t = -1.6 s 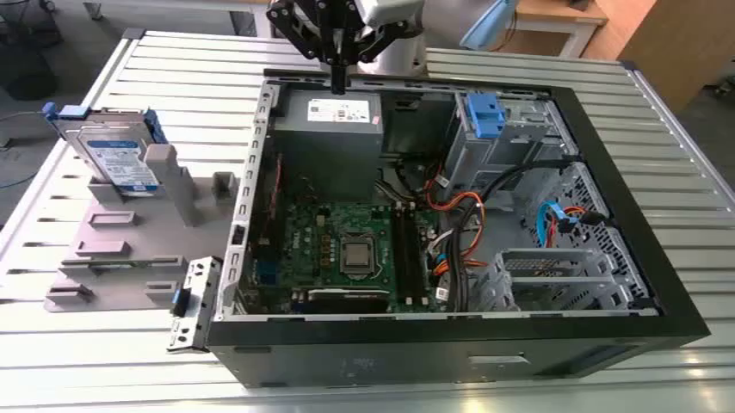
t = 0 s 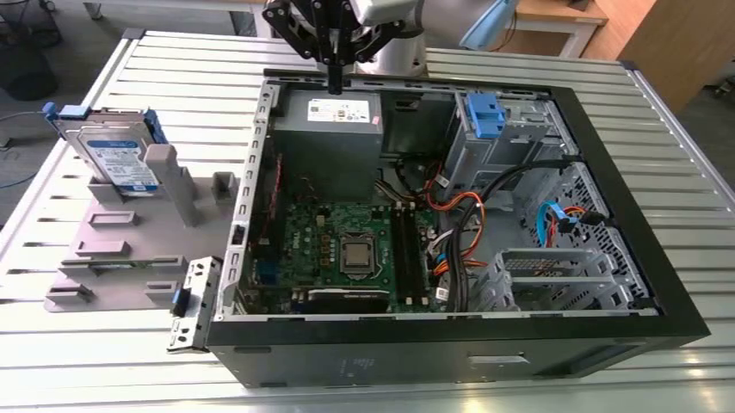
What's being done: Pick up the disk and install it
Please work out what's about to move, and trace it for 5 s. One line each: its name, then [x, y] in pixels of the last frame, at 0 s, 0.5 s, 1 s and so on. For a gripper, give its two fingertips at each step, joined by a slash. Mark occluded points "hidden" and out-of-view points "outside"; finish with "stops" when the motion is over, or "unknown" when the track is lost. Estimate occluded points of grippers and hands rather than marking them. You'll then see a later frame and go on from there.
gripper: [340, 90]/[339, 90] [334, 90]/[334, 89] [327, 89]/[327, 89] [324, 89]/[324, 89] [324, 89]/[324, 89] [323, 89]/[323, 89] [319, 89]/[318, 89] [315, 89]/[314, 89] stops

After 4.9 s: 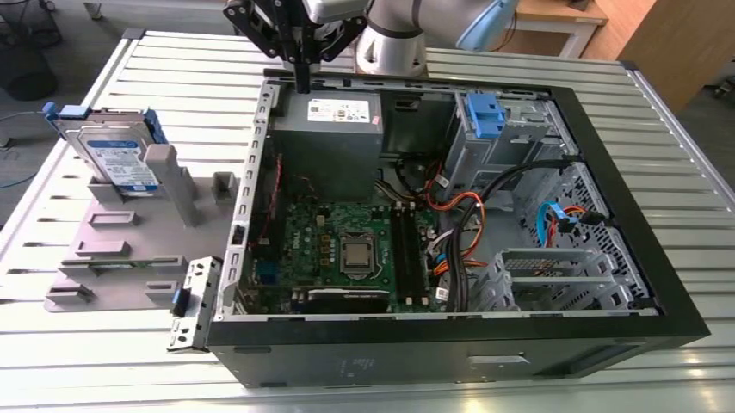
gripper: [310, 89]/[309, 89] [307, 89]/[306, 89] [304, 89]/[303, 89] [303, 89]/[302, 89] [302, 88]/[301, 88] [301, 88]/[301, 88] [298, 88]/[297, 88] [293, 88]/[292, 88] [287, 88]/[287, 88] [281, 88]/[281, 88] [274, 88]/[274, 88]

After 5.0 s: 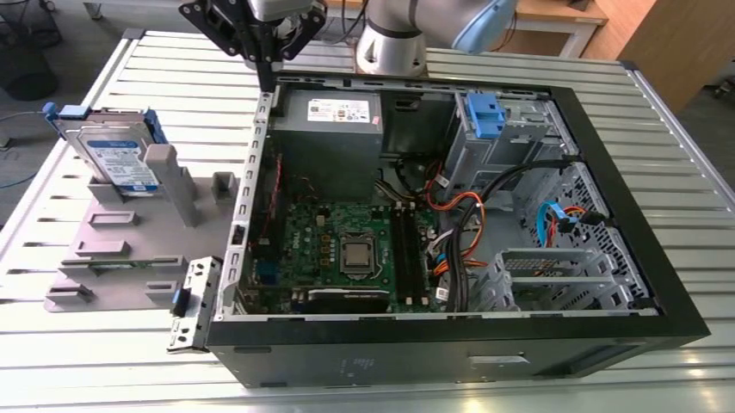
gripper: [274, 88]/[274, 88] [268, 88]/[267, 87] [261, 87]/[260, 87] [253, 87]/[253, 87] [246, 87]/[245, 87] [241, 87]/[240, 87] [239, 87]/[239, 87] [237, 86]/[236, 86] [236, 86]/[235, 86] [231, 86]/[231, 86] [224, 86]/[224, 86]

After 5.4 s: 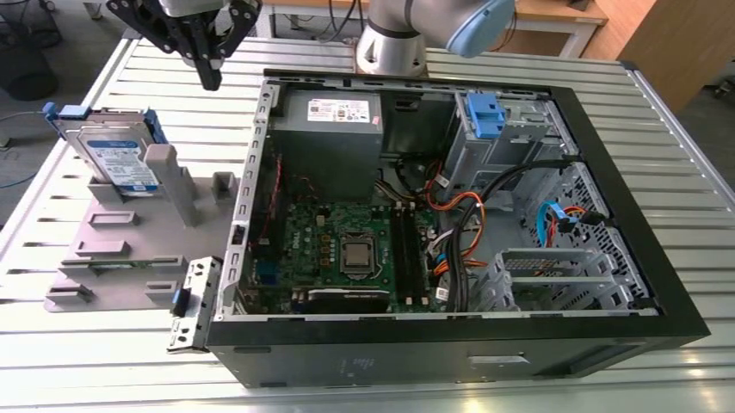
gripper: [219, 86]/[218, 86] [211, 86]/[210, 86] [203, 85]/[203, 85] [196, 85]/[195, 85] [188, 85]/[188, 85] [180, 85]/[179, 85] [172, 85]/[171, 84] [164, 84]/[163, 84] [158, 84]/[157, 84] [151, 84]/[151, 84] [150, 84]/[149, 84]

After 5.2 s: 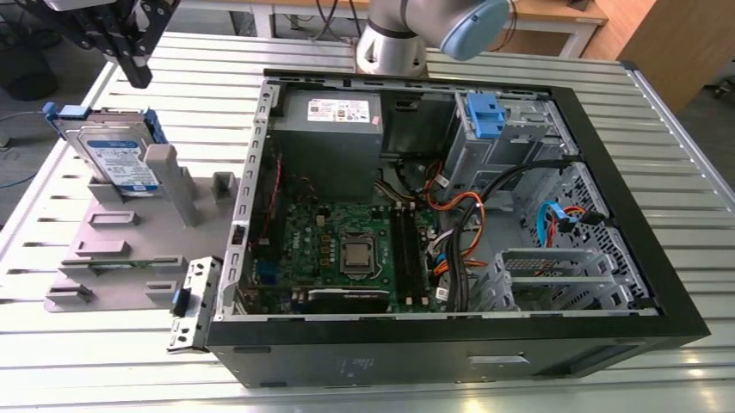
gripper: [150, 84]/[149, 84] [147, 85]/[146, 85] [142, 87]/[141, 87] [137, 91]/[136, 91] [132, 95]/[131, 95] [126, 97]/[125, 97] [120, 100]/[119, 100] stops

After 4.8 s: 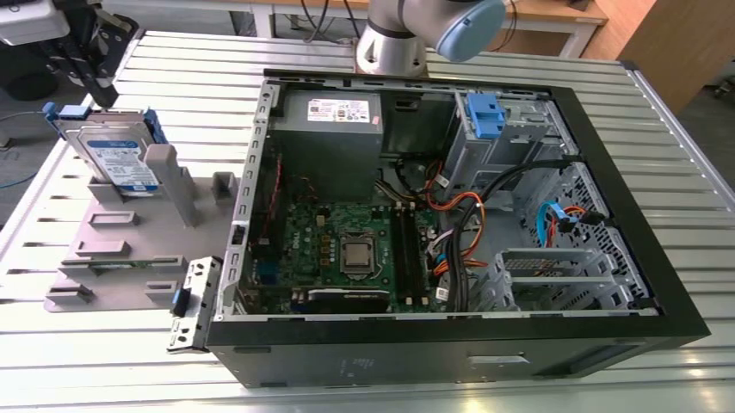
gripper: [115, 103]/[115, 103] [116, 103]/[115, 103] [115, 103]/[115, 103] [111, 103]/[111, 103] [106, 105]/[105, 105] [103, 107]/[103, 107] [105, 110]/[104, 110] [104, 111]/[103, 111] stops

